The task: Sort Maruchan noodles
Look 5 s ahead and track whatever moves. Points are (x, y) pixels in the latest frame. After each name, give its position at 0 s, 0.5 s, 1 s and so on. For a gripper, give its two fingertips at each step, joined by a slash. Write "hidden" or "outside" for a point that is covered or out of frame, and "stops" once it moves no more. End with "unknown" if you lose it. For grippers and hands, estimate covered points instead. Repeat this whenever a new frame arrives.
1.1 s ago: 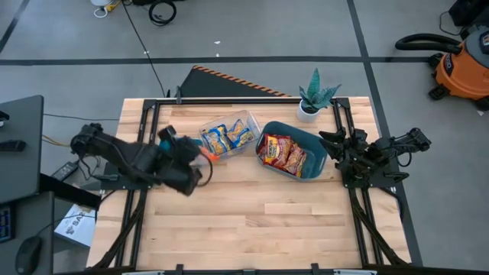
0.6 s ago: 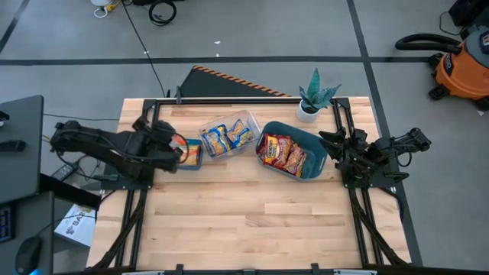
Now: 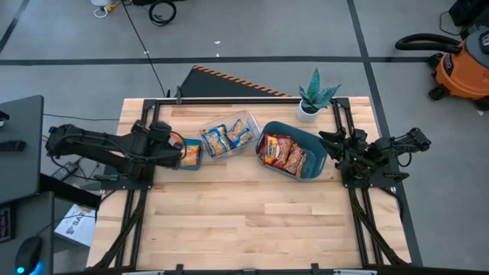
orange Maruchan noodle packet: (171, 146) (179, 146) (180, 149) (179, 151) stops
robot's left gripper: (166, 128)/(166, 128) (176, 128)/(176, 128) (182, 145)/(183, 145) (184, 158)/(187, 162) (171, 152)/(175, 155) (173, 161)/(176, 164) (187, 156)/(190, 159) (198, 159)/(199, 162) (196, 156)/(197, 160) stops
robot's right gripper: (319, 139)/(318, 133) (319, 139)/(318, 133) (319, 139)/(318, 133) (319, 139)/(318, 133) (319, 139)/(318, 133) (319, 139)/(319, 133) (319, 139)/(318, 133) (319, 139)/(318, 133) (321, 142)/(319, 135) (311, 145)/(312, 139) (307, 153)/(308, 145)

